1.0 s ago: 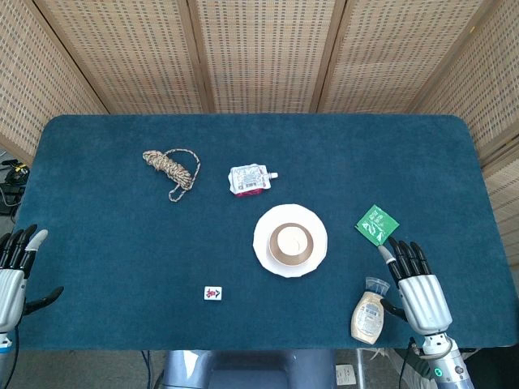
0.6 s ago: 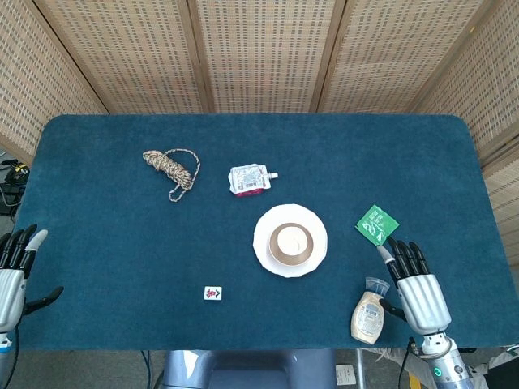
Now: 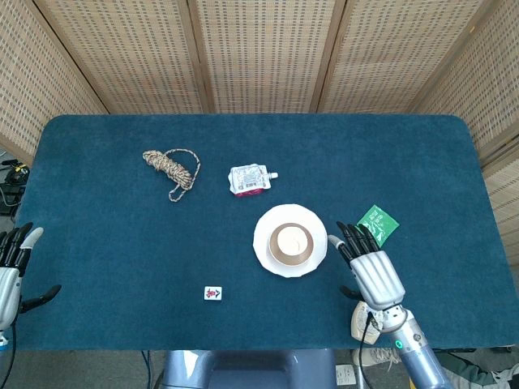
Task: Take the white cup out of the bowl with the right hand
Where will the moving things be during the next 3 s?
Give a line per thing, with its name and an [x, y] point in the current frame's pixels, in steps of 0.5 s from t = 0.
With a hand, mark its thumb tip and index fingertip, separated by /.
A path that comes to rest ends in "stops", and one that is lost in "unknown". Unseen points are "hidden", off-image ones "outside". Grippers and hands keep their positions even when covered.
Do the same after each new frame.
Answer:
white cup: [292, 241] [292, 241] [291, 241] [289, 240] [294, 227] [344, 213] [354, 217]
right robot hand: [341, 288]/[329, 237] [305, 270]/[293, 225] [293, 260]/[282, 220] [292, 253]/[284, 219] [300, 239]/[292, 206] [346, 226]/[345, 191] [359, 232]/[357, 195]

